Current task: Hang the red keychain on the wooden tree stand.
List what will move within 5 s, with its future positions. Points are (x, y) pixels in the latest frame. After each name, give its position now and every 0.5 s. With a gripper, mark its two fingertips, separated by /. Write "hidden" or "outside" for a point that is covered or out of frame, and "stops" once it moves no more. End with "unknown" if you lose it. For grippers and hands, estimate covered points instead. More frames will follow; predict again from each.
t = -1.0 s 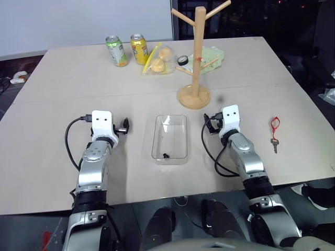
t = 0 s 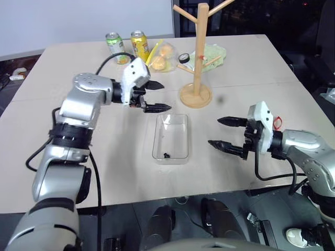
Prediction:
clear plastic box: (171, 139) (171, 139) (168, 144) (164, 133) (128, 113) (80, 100) (75, 105) (74, 105) (73, 106) stops
small black piece: (166, 155) (167, 156) (165, 162) (163, 152) (142, 128) (104, 107) (96, 108) (97, 107) hidden (94, 109) (94, 109)
left gripper: (164, 87)/(172, 108) (176, 108)/(176, 128) (173, 121)/(174, 124) (162, 110)/(163, 112) (110, 102)/(110, 105) (55, 104)/(57, 106) (42, 96)/(55, 101) (60, 73)/(83, 77) (177, 79)/(186, 102) (211, 95)/(214, 123) (212, 95)/(215, 122)
right gripper: (208, 141)/(217, 120) (203, 128)/(216, 105) (199, 127)/(214, 102) (197, 127)/(211, 103) (184, 127)/(195, 100) (181, 128)/(191, 101) (186, 126)/(198, 102) (208, 124)/(224, 105) (256, 126)/(282, 120) (264, 131)/(290, 128) (263, 128)/(283, 128)

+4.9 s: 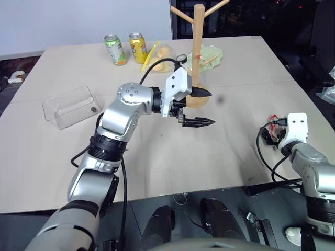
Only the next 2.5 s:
red keychain with key: (274, 131) (272, 130) (255, 109) (221, 70) (211, 70) (205, 72)
left gripper: (212, 95)/(215, 122) (212, 95)/(215, 121) (204, 95)/(210, 120) (167, 64)/(181, 76) (160, 58)/(175, 67) (158, 55)/(174, 63)
right gripper: (262, 128)/(285, 128) (267, 128)/(276, 128) (253, 111)/(257, 109) (220, 74)/(224, 72) (210, 74)/(214, 72) (203, 76)/(206, 74)

